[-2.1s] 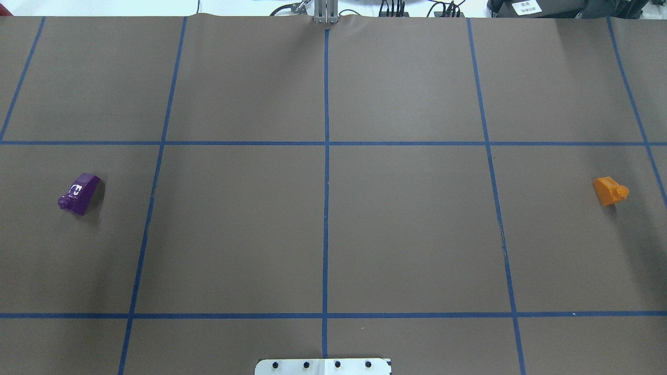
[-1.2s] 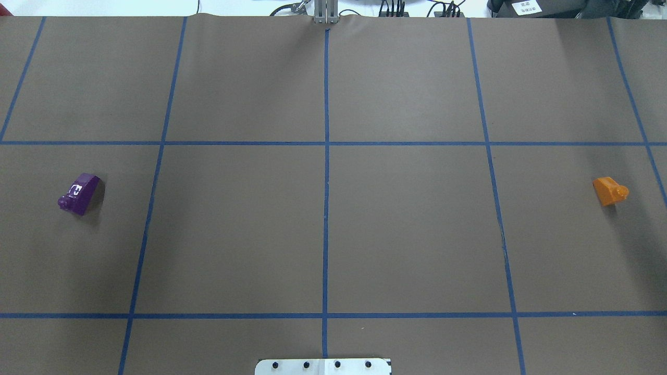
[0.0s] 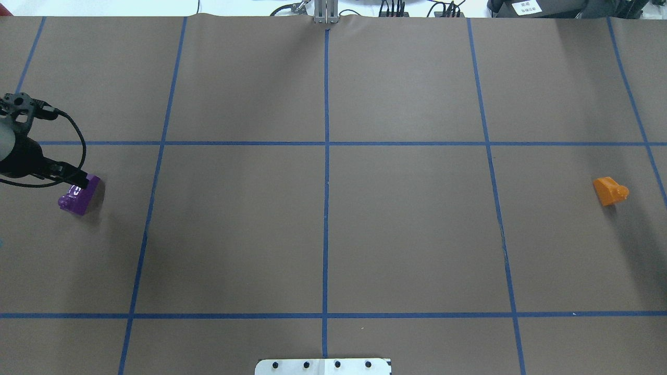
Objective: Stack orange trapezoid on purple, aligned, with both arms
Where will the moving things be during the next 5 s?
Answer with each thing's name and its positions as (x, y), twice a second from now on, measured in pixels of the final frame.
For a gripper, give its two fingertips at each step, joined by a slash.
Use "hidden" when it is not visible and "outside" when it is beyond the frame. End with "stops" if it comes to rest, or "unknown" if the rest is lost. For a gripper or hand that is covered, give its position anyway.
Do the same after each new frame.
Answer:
purple trapezoid block: (80, 195) (80, 195) (80, 195) (81, 195) (84, 193) (98, 178) (182, 157) (279, 142) (318, 149) (323, 159) (329, 167)
robot's left gripper: (45, 173)/(83, 182) (56, 190)/(93, 200) (54, 192)/(91, 203) (61, 198)/(86, 205) (69, 203)/(90, 209) (88, 189)/(101, 194) (163, 154)/(176, 160) (274, 147)/(286, 155) (308, 156)/(319, 164) (310, 164)/(320, 171) (317, 171)/(328, 179)

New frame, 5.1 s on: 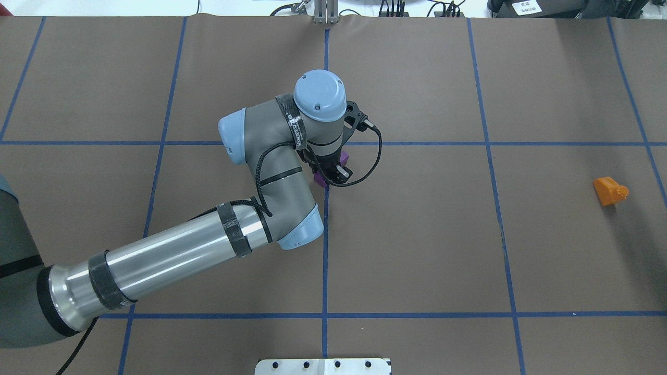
orange trapezoid block: (611, 191) (611, 191) (611, 191) (611, 191) (611, 191) (611, 191) (611, 191) (611, 191) (544, 167) (463, 137) (381, 108)
robot's left gripper: (318, 172)/(329, 180) (314, 161)/(342, 182) (307, 112)/(341, 132) (280, 86)/(319, 106) (272, 87)/(310, 107) (266, 91)/(304, 110) (265, 92)/(304, 111) (266, 92)/(304, 112) (256, 88)/(294, 108) (190, 65)/(226, 89) (101, 45)/(134, 72)
robot's right gripper: outside outside (661, 143)/outside (617, 174)/(656, 174) (601, 189)/(638, 187) (594, 191)/(630, 188) (597, 195)/(627, 192) (599, 198)/(619, 196) (596, 179)/(609, 179) (534, 115)/(548, 116) (384, 98)/(398, 104)

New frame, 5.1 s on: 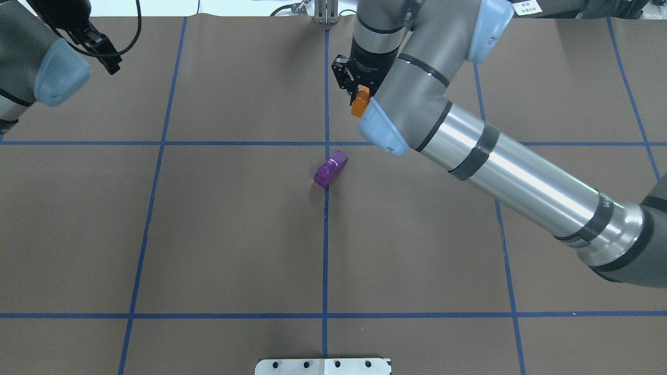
orange trapezoid block: (363, 101) (330, 140) (327, 152) (329, 161) (329, 164) (328, 164) stops
robot's left gripper: (84, 44)/(116, 71) (31, 59)/(64, 83) (21, 66)/(54, 90) stops
robot's right gripper: (359, 104)/(373, 110) (321, 142)/(333, 150) (321, 157)/(331, 166) (322, 163)/(332, 172) (322, 164)/(332, 173) (320, 164)/(330, 173) (320, 164)/(330, 173) (321, 165)/(330, 175) (319, 168)/(329, 177) (319, 169)/(329, 179) (304, 147)/(332, 173)

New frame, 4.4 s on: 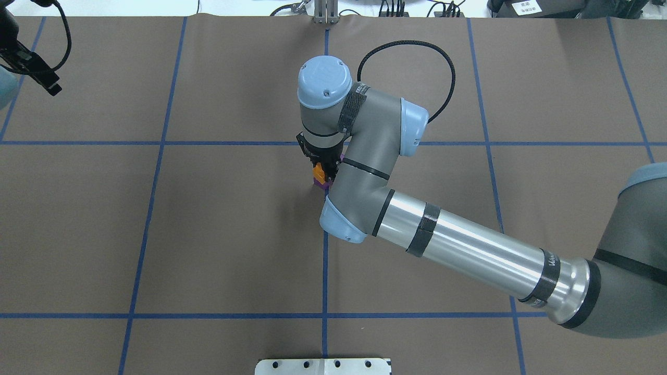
robot's left gripper: (23, 69)/(56, 92) (23, 69)/(57, 92) (20, 70)/(53, 93) outside outside outside outside stops
robot's right gripper: (319, 170)/(329, 179) (306, 151)/(332, 175) (319, 120)/(352, 147) (463, 105)/(509, 117) (635, 123)/outside outside outside outside outside outside outside

